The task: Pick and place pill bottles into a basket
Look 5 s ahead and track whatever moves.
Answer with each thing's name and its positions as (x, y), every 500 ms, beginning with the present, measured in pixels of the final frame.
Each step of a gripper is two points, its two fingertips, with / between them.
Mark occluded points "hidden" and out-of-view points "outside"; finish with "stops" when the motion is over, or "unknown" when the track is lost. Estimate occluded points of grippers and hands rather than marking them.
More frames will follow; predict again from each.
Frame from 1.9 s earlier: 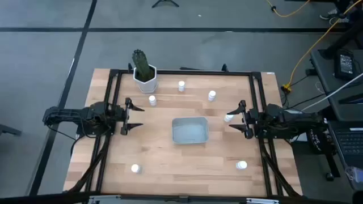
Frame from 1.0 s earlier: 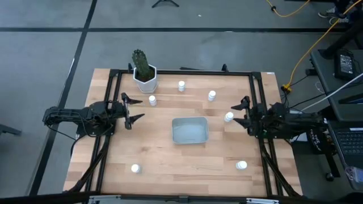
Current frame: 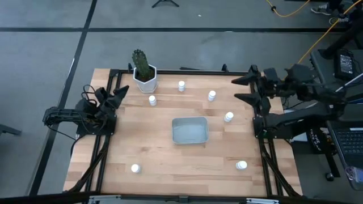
white pill bottle: (229, 117) (229, 117) (229, 117) (229, 117) (229, 117) hidden hidden hidden hidden hidden (194, 126)
robot's left gripper: (130, 87)/(127, 93) (135, 89)/(134, 93) (140, 87)/(138, 92) (160, 80)/(166, 91) (167, 85)/(171, 95) (167, 85)/(172, 95) (167, 86)/(172, 95) (167, 85)/(171, 95) (162, 78)/(167, 88) (159, 78)/(163, 89) (158, 81)/(163, 92)
robot's right gripper: (233, 95)/(230, 82) (220, 94)/(217, 82) (234, 100)/(239, 91) (231, 116)/(238, 109) (229, 121)/(237, 114) (227, 120)/(234, 113) (227, 116)/(230, 113) (213, 109)/(215, 105) (200, 124)/(201, 119) (195, 129)/(197, 123) (195, 126)/(199, 114)

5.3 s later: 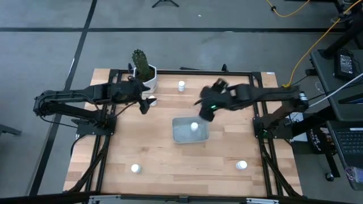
white pill bottle: (153, 100) (153, 100) (153, 100) hidden hidden (175, 78) (176, 86) (178, 84) (178, 79) stops
white pill bottle: (181, 86) (181, 86) (181, 86) (181, 86) (181, 86) (189, 86) (194, 86) stops
robot's left gripper: (150, 89)/(156, 99) (146, 99)/(151, 109) (147, 92)/(154, 102) (149, 96)/(155, 105) (150, 100)/(154, 106) (154, 105)/(155, 108) (155, 107)/(157, 111) (157, 113)/(159, 116) (163, 94)/(165, 99) (162, 91)/(162, 97) (161, 76)/(164, 84)
robot's right gripper: (201, 102)/(208, 90) (217, 88)/(226, 78) (217, 91)/(226, 79) (217, 91)/(226, 80) (217, 91)/(226, 80) (217, 92)/(225, 81) (217, 92)/(225, 81) (205, 100)/(211, 87) (190, 92)/(194, 81) (179, 91)/(180, 79) (179, 67)/(181, 57)

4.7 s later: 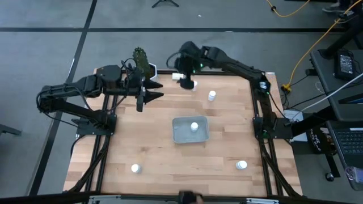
white pill bottle: (178, 77) (178, 77) (178, 78) (178, 78) (178, 79) (177, 80) (176, 83) (175, 89) stops
robot's left gripper: (163, 86)/(164, 93) (160, 73)/(163, 80) (159, 70)/(163, 77) (160, 72)/(163, 79) (160, 72)/(163, 79) stops
robot's right gripper: (177, 82)/(178, 70) (178, 64)/(180, 54) (175, 72)/(177, 63) (175, 79)/(178, 70) (178, 85)/(180, 77) (179, 81)/(182, 74) (177, 88)/(180, 81) (175, 95)/(176, 88) (175, 93)/(176, 89) (175, 94)/(176, 89) (177, 95)/(179, 89)

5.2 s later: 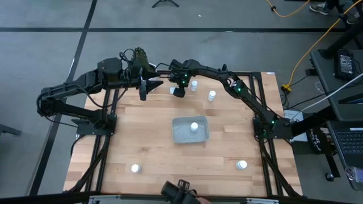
white pill bottle: (176, 91) (175, 88) (181, 80) (191, 69) (193, 100) (192, 115) (189, 98) (176, 77) (177, 88) (186, 114) (192, 128)
robot's left gripper: (161, 75)/(163, 82) (161, 75)/(163, 82) (161, 75)/(163, 83) (159, 83)/(161, 93) (158, 90)/(159, 103) (167, 102)/(167, 115) (170, 95)/(173, 108) (168, 90)/(173, 102) (161, 92)/(166, 105) (162, 89)/(166, 102) (171, 112)/(169, 128)
robot's right gripper: (178, 95)/(180, 89) (178, 92)/(180, 88) (181, 81)/(182, 77) (194, 75)/(196, 70) (194, 104)/(196, 98) (194, 115)/(195, 109) (194, 102)/(195, 95) (175, 82)/(178, 75) (178, 96)/(180, 91) (196, 124)/(198, 123) (199, 134)/(201, 133)

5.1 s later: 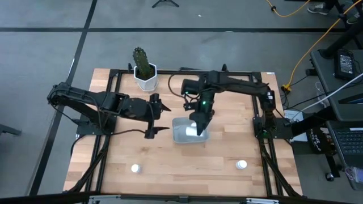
white pill bottle: (193, 131) (185, 127) (183, 126) (182, 125) (181, 124) (181, 125) (181, 120) (186, 104) (195, 89) (203, 88) (211, 86)
robot's left gripper: (171, 111)/(170, 128) (179, 118)/(177, 135) (182, 118)/(180, 135) (183, 121)/(181, 134) (185, 121)/(183, 133) (184, 124)/(183, 131) (184, 122)/(183, 129) (189, 106)/(190, 113) (198, 81)/(200, 89) (213, 82)/(214, 90) (216, 85)/(217, 91)
robot's right gripper: (199, 136)/(201, 134) (189, 131)/(191, 130) (187, 130)/(189, 129) (187, 130)/(188, 128) (187, 129)/(188, 128) (187, 129)/(188, 128) (186, 126)/(188, 122) (187, 92)/(190, 84) (194, 64)/(198, 54) (207, 62)/(211, 53) (218, 83)/(221, 74)

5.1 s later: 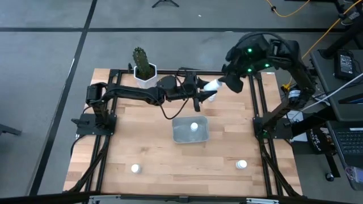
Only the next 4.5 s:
white pill bottle: (213, 86) (214, 92) (214, 96) (214, 96) (217, 96) (218, 100) (201, 114) (186, 120) (181, 125) (181, 128)
robot's left gripper: (216, 85)/(217, 91) (218, 94)/(219, 100) (218, 95)/(219, 101) (219, 96)/(219, 102) (218, 95)/(219, 104) (199, 82)/(203, 91) (184, 73)/(184, 84) (179, 78)/(178, 90) (176, 85)/(174, 98) (153, 73)/(149, 88)
robot's right gripper: (216, 83)/(219, 75) (215, 93)/(217, 84) (213, 102)/(216, 94) (214, 100)/(216, 94) (216, 99)/(218, 93) (220, 102)/(222, 96) (203, 120)/(203, 114) (185, 123)/(185, 116) (183, 128)/(183, 121) (183, 129)/(183, 123)

